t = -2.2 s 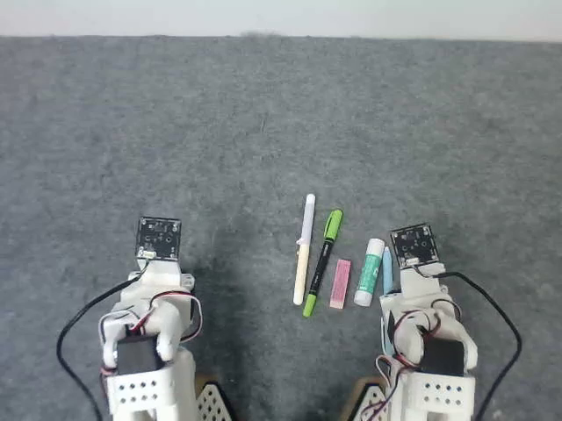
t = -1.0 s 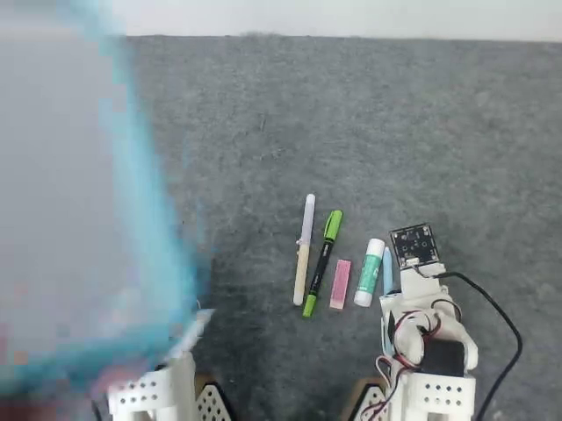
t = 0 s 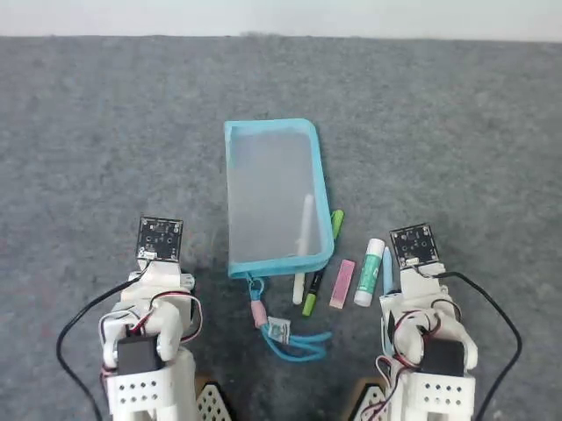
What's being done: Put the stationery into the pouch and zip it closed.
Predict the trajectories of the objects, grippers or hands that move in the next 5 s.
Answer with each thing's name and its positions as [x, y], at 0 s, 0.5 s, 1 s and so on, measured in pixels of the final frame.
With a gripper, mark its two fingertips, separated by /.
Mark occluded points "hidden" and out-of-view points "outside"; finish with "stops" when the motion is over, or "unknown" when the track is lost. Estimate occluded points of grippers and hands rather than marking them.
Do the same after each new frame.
blue-trimmed mesh zipper pouch: [276, 198] [276, 198] [276, 198] [276, 198] [276, 198] [276, 198] [275, 191] [273, 174] [272, 167] stops
right gripper: [394, 283]/[401, 281] [394, 283]/[401, 281] [394, 283]/[401, 281] [355, 273]/[362, 269] [315, 263]/[322, 258] [293, 262]/[300, 257] [299, 252]/[306, 247] [311, 225]/[318, 220] [294, 220]/[306, 213] [273, 244]/[292, 232] [261, 273]/[286, 258]

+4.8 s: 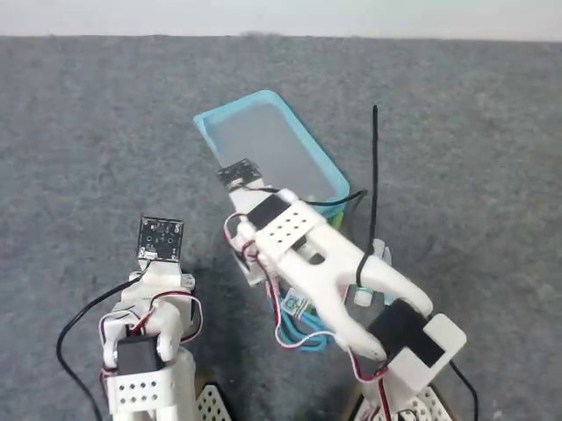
left gripper: [177, 268]/[170, 268] [177, 268]/[170, 268] [177, 268]/[170, 268] [161, 244]/[137, 242] [145, 213]/[118, 221] [250, 212]/[213, 175] [270, 225]/[232, 189] [269, 233]/[231, 200] [265, 229]/[229, 198] [264, 222]/[228, 190] [265, 230]/[231, 205]
right gripper: [261, 265]/[286, 249] [262, 286]/[284, 270] [292, 266]/[301, 261] [284, 238]/[292, 233] [286, 216]/[293, 210] [295, 226]/[302, 221] [286, 217]/[293, 211] [279, 227]/[286, 221] [276, 232]/[283, 227] [276, 227]/[283, 222] [270, 222]/[277, 216]

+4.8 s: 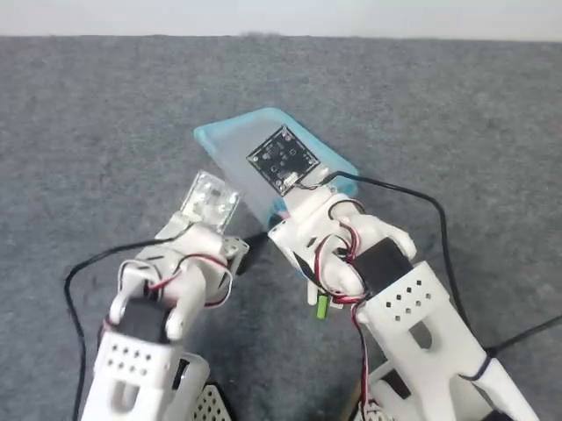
blue-trimmed mesh zipper pouch: [275, 164] [268, 164] [267, 160] [288, 162] [300, 168] [339, 200] [313, 192] [262, 170] [239, 165] [221, 161] [212, 159]
left gripper: [269, 232]/[228, 198] [260, 225]/[235, 216] [260, 213]/[256, 210] [246, 206]/[242, 203] [252, 212]/[249, 209] [270, 219]/[266, 215] [242, 207]/[238, 204] [198, 194]/[194, 190] [178, 192]/[173, 188] [162, 189]/[157, 186] [155, 188]/[149, 184]
right gripper: [276, 219]/[283, 214] [261, 225]/[268, 220] [280, 237]/[287, 232] [310, 233]/[317, 228] [279, 253]/[286, 248] [280, 279]/[286, 273] [295, 269]/[302, 264] [319, 233]/[326, 228] [334, 222]/[349, 213] [356, 253]/[379, 242] [371, 283]/[396, 274]

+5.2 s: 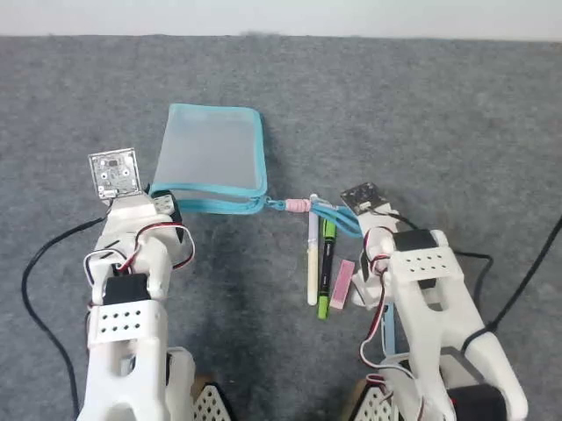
green and white glue stick: [368, 272] [363, 271] [365, 272] [366, 273] [390, 242] [414, 210] [417, 226] [417, 229] hidden hidden hidden
light blue pen: [388, 305] [393, 296] [395, 237] [392, 233] stops
right gripper: [372, 291]/[398, 282] [388, 287]/[399, 284] [389, 231]/[402, 228] [363, 237]/[381, 232] [384, 220]/[402, 218] [405, 203]/[423, 203] [406, 222]/[429, 220] [405, 215]/[429, 213] [390, 235]/[415, 232] [380, 250]/[402, 247] [385, 245]/[395, 243]

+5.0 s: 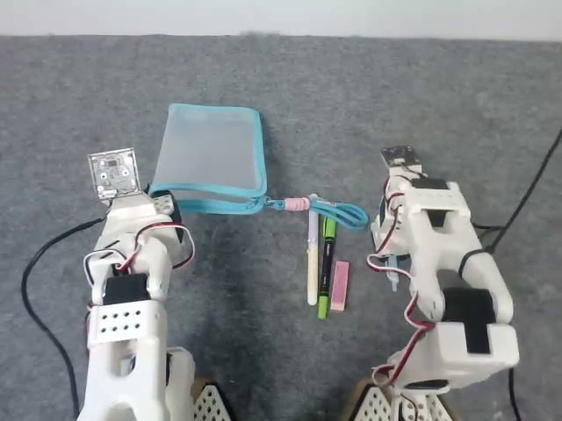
blue-trimmed mesh zipper pouch: [212, 159] [232, 160] [252, 162] [268, 163] [263, 158] [252, 151] [253, 158] [254, 166] [242, 162] [230, 156] [231, 156]
green and white glue stick: hidden hidden hidden [419, 230] [419, 230] [419, 230] [419, 230] [419, 230] [419, 230] [418, 230] [383, 228]
light blue pen: [390, 237] [361, 236] [332, 236] [308, 226] [300, 182] [293, 156] [288, 158] [283, 159] [270, 153] [258, 147] [259, 147]
left gripper: [155, 188]/[149, 184] [177, 190]/[172, 186] [200, 192]/[195, 187] [221, 194]/[216, 189] [229, 195]/[223, 189] [219, 191]/[211, 185] [206, 190]/[199, 185] [193, 190]/[187, 185] [184, 188]/[177, 182] stops
right gripper: [385, 245]/[395, 243] [359, 244]/[368, 240] [332, 244]/[341, 238] [307, 232]/[315, 224] [292, 181]/[303, 175] [292, 173]/[312, 163] [312, 187]/[334, 178] [331, 201]/[356, 193] [367, 222]/[395, 217] [400, 242]/[425, 238] [376, 241]/[394, 235]

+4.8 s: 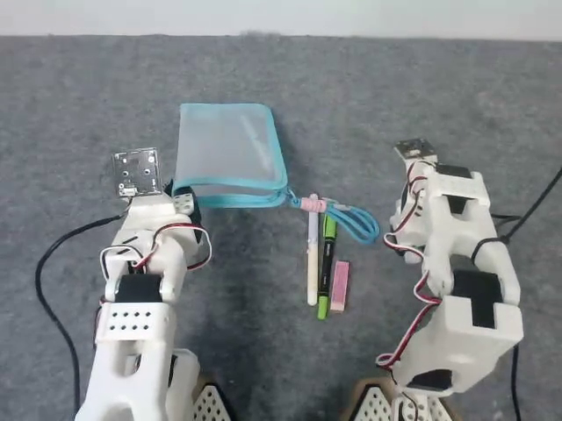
blue-trimmed mesh zipper pouch: [230, 156] [233, 155] [251, 156] [262, 158] [276, 162] [278, 162] [268, 157] [267, 156] [263, 157] [260, 158] [253, 161]
green and white glue stick: [414, 231] [336, 223] [299, 227] [302, 216] [308, 204] [310, 192] [301, 181] [288, 170] [278, 155] [267, 141] [260, 132]
light blue pen: [258, 147] [260, 147] [277, 147] hidden hidden hidden [288, 136] [287, 138] [285, 143] [282, 147] [278, 150]
left gripper: [179, 186]/[173, 180] [184, 186]/[177, 180] [206, 187]/[200, 181] [223, 193]/[216, 186] [239, 200]/[232, 194] [249, 204]/[242, 198] [249, 204]/[242, 198] [245, 202]/[239, 196] [235, 201]/[229, 194] [225, 199]/[219, 193] [211, 200]/[205, 193]
right gripper: [405, 245]/[424, 241] [334, 236]/[349, 227] [301, 241]/[314, 230] [296, 225]/[310, 213] [300, 211]/[315, 200] [302, 199]/[317, 189] [300, 189]/[316, 178] [301, 181]/[319, 170] [307, 171]/[327, 161] [313, 161]/[334, 152] [351, 168]/[375, 163]

